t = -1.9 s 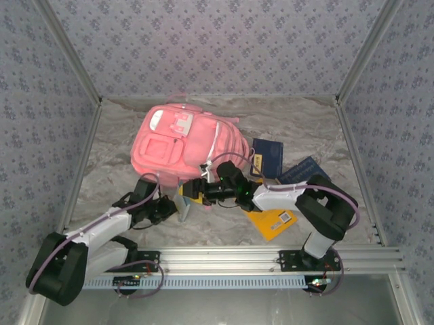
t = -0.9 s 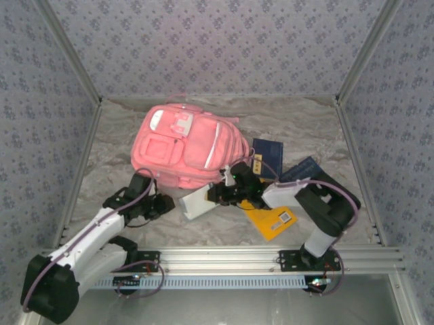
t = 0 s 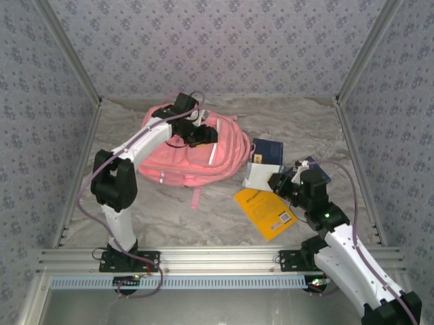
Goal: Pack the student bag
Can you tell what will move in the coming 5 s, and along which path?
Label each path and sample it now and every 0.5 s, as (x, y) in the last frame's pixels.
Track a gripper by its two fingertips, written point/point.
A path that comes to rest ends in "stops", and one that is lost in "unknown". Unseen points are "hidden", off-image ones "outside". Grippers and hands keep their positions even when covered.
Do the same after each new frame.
pink backpack: (191, 146) (192, 145) (192, 145) (192, 146) (191, 147) (191, 148) (192, 149) (189, 153) (183, 158) (179, 159) (175, 160)
small white book: (262, 177) (272, 182) (274, 182) hidden hidden hidden (212, 158) (209, 158) hidden hidden hidden
yellow book: (265, 209) (265, 209) (265, 209) (265, 209) (265, 209) (265, 209) (265, 209) (265, 209) (262, 210) (255, 211) (248, 213)
robot's left gripper: (206, 144)/(216, 141) (216, 144)/(222, 143) (218, 143)/(218, 143) (198, 120)/(198, 120) (192, 120)/(192, 120) (191, 118)/(191, 118) (186, 120)/(186, 120) (178, 128)/(178, 128) (194, 147)/(195, 147) (181, 150)/(192, 151) (195, 191)/(208, 190)
robot's right gripper: (269, 177)/(271, 179) (277, 182)/(279, 183) (279, 182)/(281, 183) (281, 166)/(284, 168) (256, 151)/(258, 152) (223, 145)/(225, 146) (228, 140)/(246, 144) (254, 148)/(276, 151) (274, 187)/(296, 198) (268, 193)/(289, 204) (248, 205)/(270, 211)

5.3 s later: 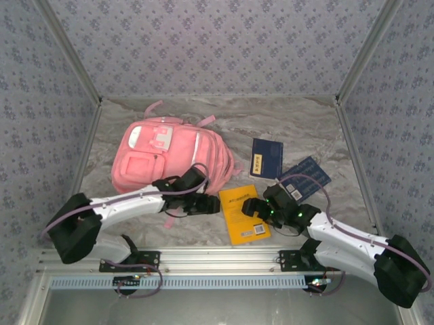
yellow book: (244, 214) (248, 215) (251, 217) (254, 216) (248, 204) (238, 191) (229, 189) (227, 192) (213, 177) (201, 162) (201, 160)
robot's left gripper: (204, 210)/(217, 209) (215, 212)/(227, 210) (240, 202)/(249, 200) (243, 203)/(249, 202) (218, 179)/(230, 178) (210, 179)/(220, 179) (216, 182)/(222, 181) (222, 179)/(222, 179) (203, 165)/(204, 165) (188, 155)/(189, 154) (190, 156)/(190, 155)
robot's right gripper: (244, 209)/(264, 216) (246, 208)/(263, 216) (250, 212)/(266, 220) (258, 211)/(263, 213) (255, 204)/(258, 204) (237, 183)/(238, 183) (229, 181)/(229, 181) (228, 186)/(228, 185) (247, 174)/(253, 173) (236, 176)/(240, 180) (216, 167)/(220, 173)

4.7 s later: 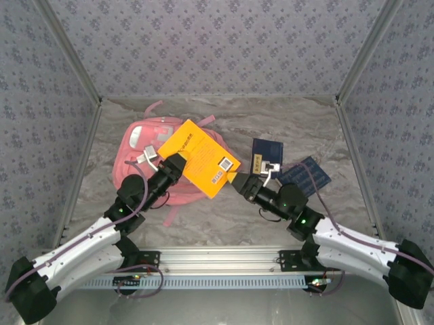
pink backpack: (172, 161) (172, 161) (172, 161) (172, 161) (172, 161) (174, 161) (176, 162) (177, 161) (178, 160) (187, 160) (193, 163)
small white book: hidden hidden hidden hidden hidden hidden hidden hidden (198, 172) hidden (214, 179)
yellow book: (199, 158) (202, 161) (212, 165) (264, 167) (265, 172) (263, 170) (261, 169) (255, 167) (248, 164) (227, 168) (207, 174)
robot's left gripper: (187, 154)/(187, 153) (190, 156)/(190, 155) (187, 162)/(190, 157) (182, 166)/(197, 160) (190, 155)/(203, 154) (199, 160)/(204, 159) (204, 157)/(204, 157) (193, 147)/(193, 147) (181, 140)/(181, 140) (184, 135)/(184, 135) (188, 136)/(188, 136)
robot's right gripper: (229, 175)/(233, 180) (215, 164)/(217, 167) (224, 169)/(225, 169) (269, 171)/(271, 172) (270, 174)/(272, 176) (269, 173)/(271, 174) (271, 172)/(272, 174) (272, 165)/(274, 167) (259, 164)/(261, 166) (230, 164)/(231, 165) (205, 164)/(210, 170)

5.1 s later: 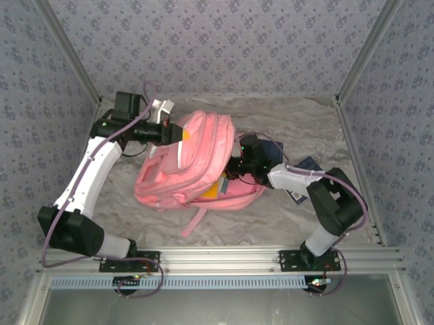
pink backpack: (194, 163) (190, 158) (173, 163) (170, 168) stops
small white book: (214, 179) (209, 172) hidden hidden hidden hidden hidden hidden hidden hidden hidden
yellow book: (203, 175) (195, 169) hidden hidden hidden hidden hidden hidden hidden hidden hidden
dark blue book with barcodes: (303, 180) (303, 180) (303, 180) (303, 180) (304, 181) (304, 181) (295, 185) (278, 188) (271, 188) stops
robot's left gripper: (187, 136)/(187, 136) (173, 134)/(173, 134) (174, 142)/(174, 142) (185, 151)/(185, 151) (186, 151)/(186, 151) (186, 152)/(186, 152) (191, 161)/(196, 161) (208, 162)/(221, 166) (247, 183)/(258, 183) (255, 191)/(263, 191) (256, 193)/(263, 193)
robot's right gripper: (204, 161)/(214, 169) (239, 153)/(257, 157) (281, 161)/(297, 169) (283, 157)/(301, 169) (286, 169)/(297, 180) (289, 172)/(292, 175) (283, 175)/(283, 175) (270, 179)/(270, 179) (267, 181)/(267, 181) stops

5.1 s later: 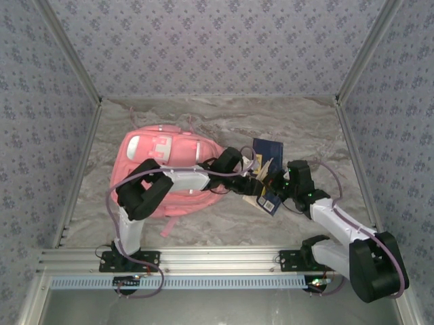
dark blue book with barcodes: (269, 188) (277, 192) (275, 188) (270, 188) (269, 189) (268, 188) (269, 185) (268, 173) (248, 158) (229, 157) (223, 157)
robot's left gripper: (258, 193)/(264, 194) (261, 196)/(261, 196) (259, 192)/(259, 192) (250, 194)/(250, 194) (247, 196)/(247, 196) (247, 196)/(247, 196) (247, 195)/(247, 195) (232, 179)/(242, 181) (213, 151)/(225, 154) (214, 159)/(217, 163) (214, 158)/(215, 159)
robot's right gripper: (263, 180)/(263, 180) (261, 173)/(268, 183) (283, 178)/(297, 193) (282, 185)/(293, 202) (280, 178)/(290, 195) (271, 169)/(278, 182) (266, 181)/(270, 186) (274, 170)/(275, 170) (248, 153)/(249, 153) (228, 161)/(228, 160) (232, 157)/(238, 151)

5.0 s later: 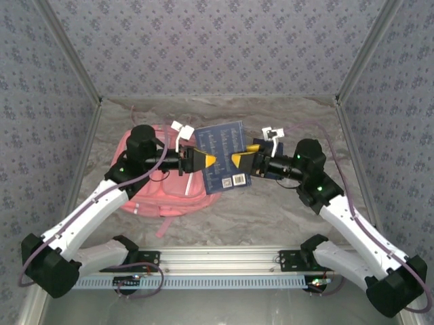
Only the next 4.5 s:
dark blue book with barcodes: (223, 157) (213, 135) (205, 127) (203, 129) (205, 132) (205, 134) (217, 139) (236, 146) (257, 158) (262, 163)
robot's left gripper: (214, 158)/(214, 159) (202, 136)/(203, 136) (199, 133)/(199, 133) (196, 136)/(196, 135) (198, 136)/(199, 136) (199, 141)/(199, 140) (198, 141)/(199, 140) (189, 151)/(200, 147) (192, 168)/(201, 167) (196, 172)/(201, 171)
robot's right gripper: (233, 156)/(238, 151) (240, 152)/(245, 157) (233, 148)/(233, 151) (237, 153)/(237, 154) (223, 142)/(223, 145) (217, 137)/(216, 140) (215, 139)/(215, 140) (247, 147)/(248, 148) (265, 162)/(266, 163) (267, 165)/(267, 166)

